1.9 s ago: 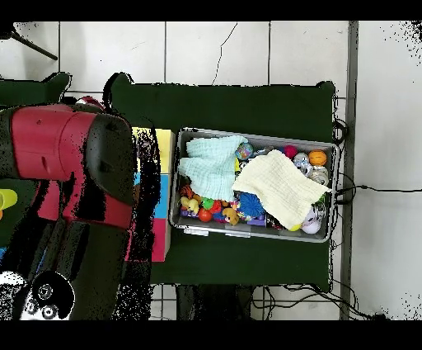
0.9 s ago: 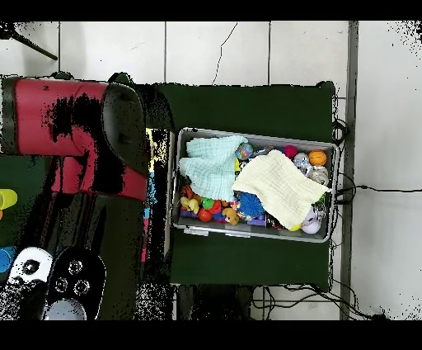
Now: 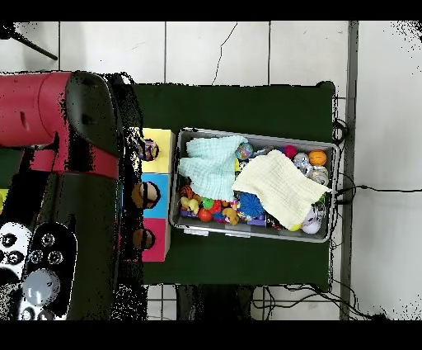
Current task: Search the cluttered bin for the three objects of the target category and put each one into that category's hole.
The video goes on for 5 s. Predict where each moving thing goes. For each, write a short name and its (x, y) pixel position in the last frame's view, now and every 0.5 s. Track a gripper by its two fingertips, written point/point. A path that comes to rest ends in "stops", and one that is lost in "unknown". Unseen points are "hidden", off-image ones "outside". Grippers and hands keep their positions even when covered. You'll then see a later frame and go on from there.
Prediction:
gripper: (104, 111)/(104, 111) (112, 111)/(112, 111) (123, 98)/(123, 98) (141, 96)/(141, 96) (158, 103)/(158, 103) (146, 106)/(146, 106) (122, 111)/(122, 111) (133, 108)/(133, 108) (155, 94)/(155, 94) (165, 95)/(165, 95) (166, 103)/(166, 103)

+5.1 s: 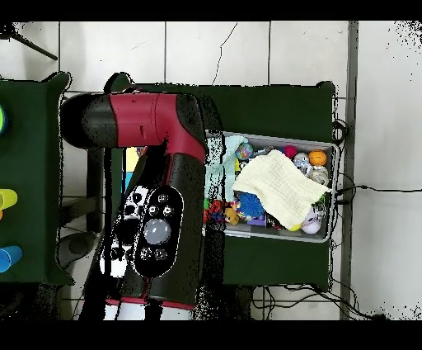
gripper: (165, 103)/(165, 103) (165, 109)/(165, 109) (162, 123)/(162, 123) (166, 143)/(166, 143) (168, 150)/(168, 150) (159, 151)/(159, 151) (138, 144)/(138, 144) (128, 125)/(128, 125) (129, 126)/(129, 126) (137, 128)/(137, 128) (143, 135)/(143, 135)

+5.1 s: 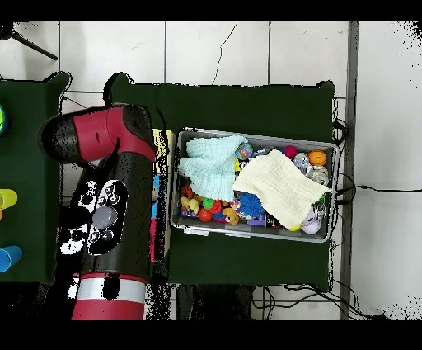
gripper: (145, 138)/(145, 138) (151, 148)/(151, 148) (160, 150)/(160, 150) (158, 144)/(158, 144) (158, 143)/(158, 143) (157, 144)/(157, 144) (146, 154)/(146, 154) (140, 155)/(140, 155) (149, 151)/(149, 151) (150, 139)/(150, 139) (150, 139)/(150, 139)

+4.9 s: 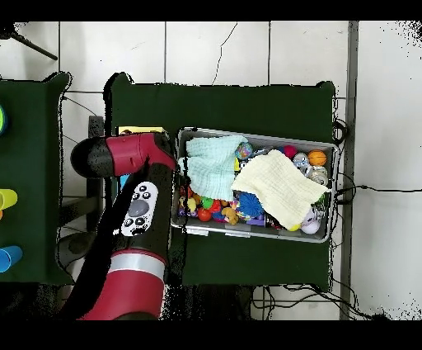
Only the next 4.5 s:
gripper: (150, 139)/(150, 139) (157, 140)/(157, 140) (157, 142)/(157, 142) (159, 142)/(159, 142) (159, 142)/(159, 142) (154, 142)/(154, 142) (160, 117)/(160, 117) (155, 97)/(155, 97) (172, 87)/(172, 87) (200, 86)/(200, 86)

